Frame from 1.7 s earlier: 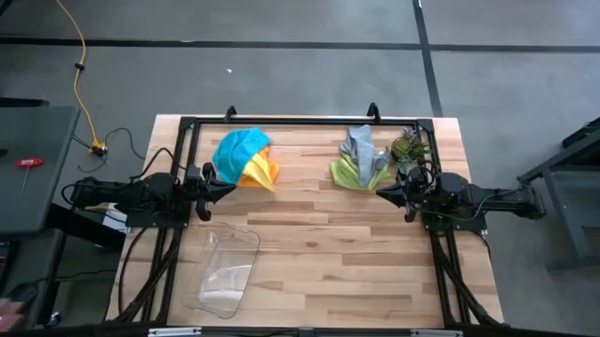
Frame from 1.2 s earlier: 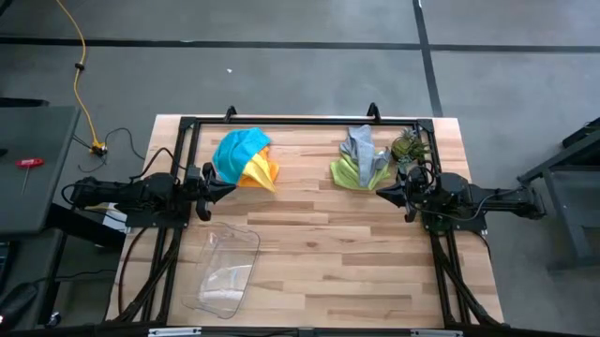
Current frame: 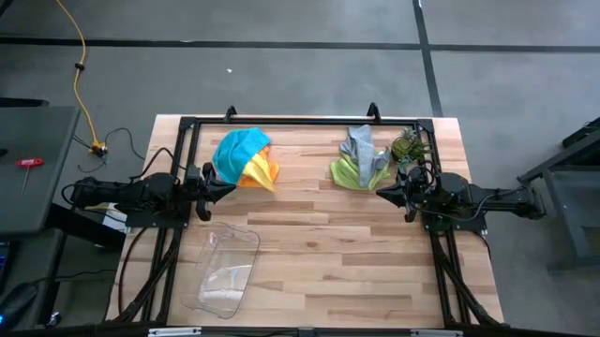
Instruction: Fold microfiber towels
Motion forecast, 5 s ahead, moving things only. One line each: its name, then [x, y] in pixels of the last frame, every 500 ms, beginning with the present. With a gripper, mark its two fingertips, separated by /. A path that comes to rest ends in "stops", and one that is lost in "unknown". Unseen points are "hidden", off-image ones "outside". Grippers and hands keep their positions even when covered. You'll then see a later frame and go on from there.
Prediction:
gray microfiber towel: [363, 152] [363, 152] [363, 152] [363, 152] [363, 152] [363, 152] [363, 152] [363, 152] [363, 151] [362, 150] [345, 171]
robot's left gripper: [236, 187]/[236, 188] [236, 187]/[236, 188] [236, 187]/[236, 188] [236, 187]/[236, 188] [234, 178]/[234, 178] [225, 166]/[225, 166] [240, 165]/[241, 168] [248, 169]/[249, 174] [248, 169]/[249, 174] [248, 164]/[250, 169] [260, 163]/[262, 168]
robot's right gripper: [376, 193]/[376, 193] [376, 193]/[376, 193] [376, 193]/[376, 193] [410, 141]/[410, 141] [380, 150]/[380, 150] [365, 175]/[373, 172] [356, 185]/[368, 182] [358, 185]/[370, 178] [367, 181]/[372, 178] [375, 167]/[375, 167] [339, 167]/[339, 167]

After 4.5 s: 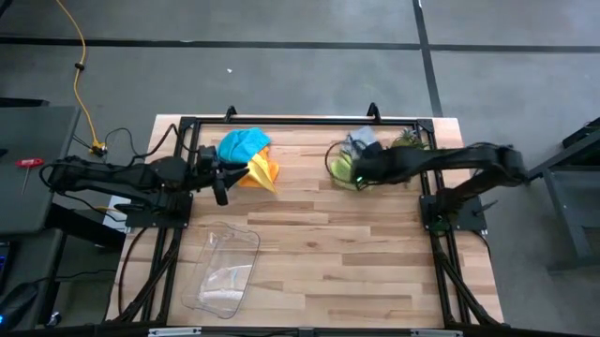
gray microfiber towel: [362, 150] [345, 171] [333, 186] [331, 189] [333, 189] [333, 189] [330, 187] [309, 171] [318, 164] [317, 191] [317, 215]
robot's left gripper: [248, 164]/[250, 169] [260, 163]/[262, 168] [292, 197]/[293, 203] [312, 210]/[315, 219] [324, 208]/[329, 219] [324, 213]/[325, 216] [310, 202]/[310, 202] [281, 157]/[281, 157] [271, 146]/[271, 146] [266, 188]/[266, 188] [272, 225]/[272, 225]
robot's right gripper: [375, 167]/[375, 167] [339, 167]/[339, 167] [336, 195]/[336, 195] [342, 182]/[342, 182] [342, 181]/[342, 181] [343, 180]/[343, 180] [343, 176]/[343, 176] [357, 154]/[357, 154] [368, 152]/[368, 152] [368, 199]/[368, 199] [362, 239]/[362, 239]

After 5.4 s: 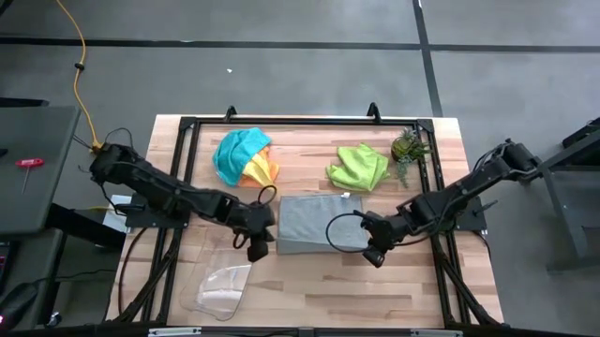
robot's left gripper: [272, 241]/[272, 241] [277, 217]/[277, 218] [278, 212]/[278, 212] [280, 202]/[280, 202] [278, 202]/[278, 202] [277, 197]/[278, 199] [270, 176]/[275, 183] [263, 165]/[263, 175] [252, 166]/[252, 176] stops
robot's right gripper: [368, 253]/[368, 253] [361, 221]/[361, 221] [362, 204]/[362, 204] [365, 204]/[365, 204] [361, 205]/[361, 205] [359, 203]/[363, 201] [362, 192]/[373, 188] [357, 192]/[365, 187] [352, 193]/[359, 187] [366, 209]/[377, 205] [357, 213]/[368, 210]

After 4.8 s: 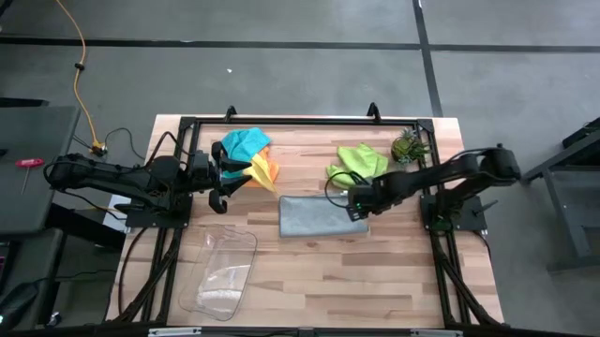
gray microfiber towel: [323, 215] [323, 215] [327, 215] [354, 217] [375, 216] [367, 217] [356, 216] [353, 215] stops
robot's right gripper: [361, 213]/[372, 209] [356, 215]/[367, 212] [360, 210]/[362, 210] [394, 207]/[394, 207] [415, 201]/[415, 201] [378, 205]/[378, 205] [360, 207]/[360, 207] [346, 213]/[346, 213] [342, 217]/[343, 216] [325, 213]/[334, 212] [345, 196]/[355, 194]

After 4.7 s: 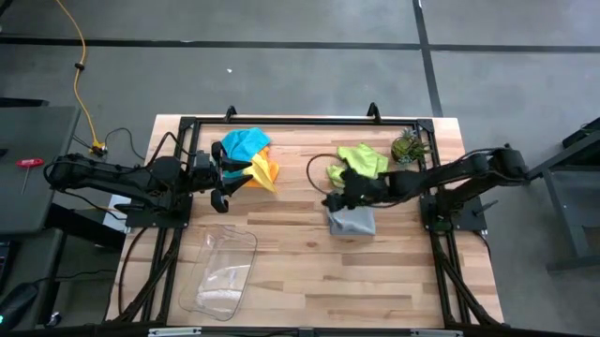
gray microfiber towel: [352, 215] [351, 215] [351, 215] [351, 215] [351, 215] [353, 216] [362, 226] [379, 245] [395, 265] [399, 269] [399, 270]
robot's right gripper: [323, 202]/[332, 200] [363, 202]/[374, 199] [369, 207]/[381, 203] [364, 210]/[376, 206] [353, 209]/[354, 209] [351, 213]/[351, 213] [364, 231]/[364, 231] [387, 267]/[387, 267] [402, 272]/[402, 272] [402, 273]/[402, 273] [361, 226]/[361, 226]

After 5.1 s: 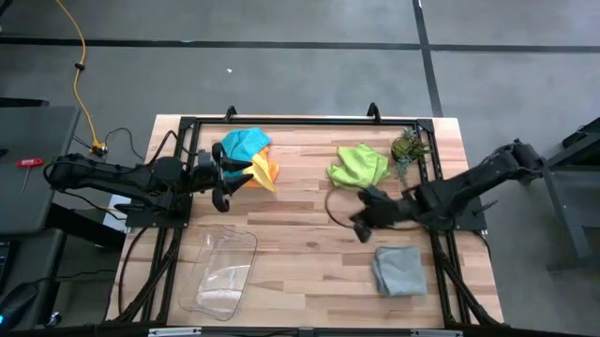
blue microfiber towel: [238, 153] [238, 153] [238, 153] [238, 153] [238, 153] [238, 153] [238, 153] [239, 152] [245, 149] [260, 152] [267, 156]
yellow microfiber towel: [257, 169] [257, 169] [257, 169] [257, 169] [257, 169] [257, 169] [257, 169] [257, 169] [260, 170] [274, 171] [280, 173]
robot's left gripper: [253, 165]/[254, 175] [253, 165]/[254, 175] [253, 164]/[253, 175] [249, 156]/[254, 166] [229, 172]/[240, 181] [228, 179]/[239, 187] [227, 178]/[237, 185] [228, 179]/[229, 180] [236, 163]/[236, 163] [263, 146]/[263, 146] [271, 148]/[271, 148]
robot's right gripper: [349, 217]/[349, 217] [310, 170]/[310, 170] [319, 163]/[319, 163] [319, 163]/[319, 163] [318, 166]/[318, 166] [318, 167]/[318, 167] [318, 164]/[318, 164] [318, 165]/[318, 165] [318, 165]/[318, 165] [318, 162]/[318, 162] [314, 186]/[316, 178]

